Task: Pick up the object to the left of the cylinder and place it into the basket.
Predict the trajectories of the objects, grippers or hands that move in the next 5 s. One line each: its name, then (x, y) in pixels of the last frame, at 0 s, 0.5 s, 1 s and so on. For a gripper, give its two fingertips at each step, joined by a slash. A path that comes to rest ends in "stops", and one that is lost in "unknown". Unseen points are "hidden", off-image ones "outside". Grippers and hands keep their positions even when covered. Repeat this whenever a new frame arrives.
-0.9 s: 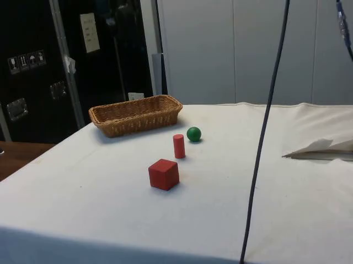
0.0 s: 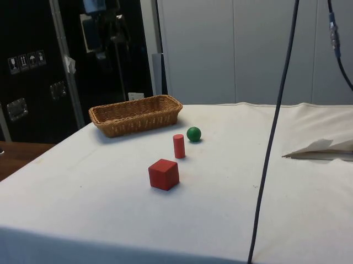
red cube: (164, 174) (164, 174) (164, 174) (164, 174) (164, 174) (164, 174) (164, 174) (164, 174) (168, 171) (160, 164) (145, 152)
black two-finger gripper: (105, 68)/(127, 57) (108, 85)/(129, 71) (118, 101)/(136, 84) (130, 117)/(145, 99) (139, 135)/(155, 115) (149, 152)/(164, 132) (151, 165)/(168, 144) (157, 175)/(174, 155) (165, 179)/(176, 159) (157, 171)/(168, 153) (142, 159)/(154, 141)

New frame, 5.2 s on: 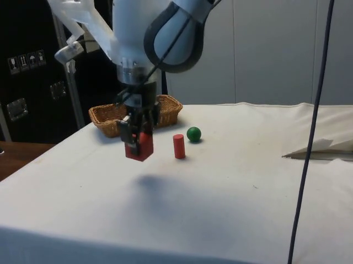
red cube: (139, 146) (128, 131) (121, 121) (117, 112) (113, 103) (115, 98) (119, 97) (124, 102) (129, 106) (130, 108) (131, 113)
black two-finger gripper: (136, 153)/(147, 135) (125, 139)/(137, 121) (117, 127)/(130, 111) (113, 117)/(126, 103) (108, 108)/(122, 95) (111, 103)/(124, 90) (115, 102)/(128, 91) (119, 107)/(132, 96) (125, 111)/(137, 100) (124, 112)/(138, 102) (122, 112)/(141, 104)

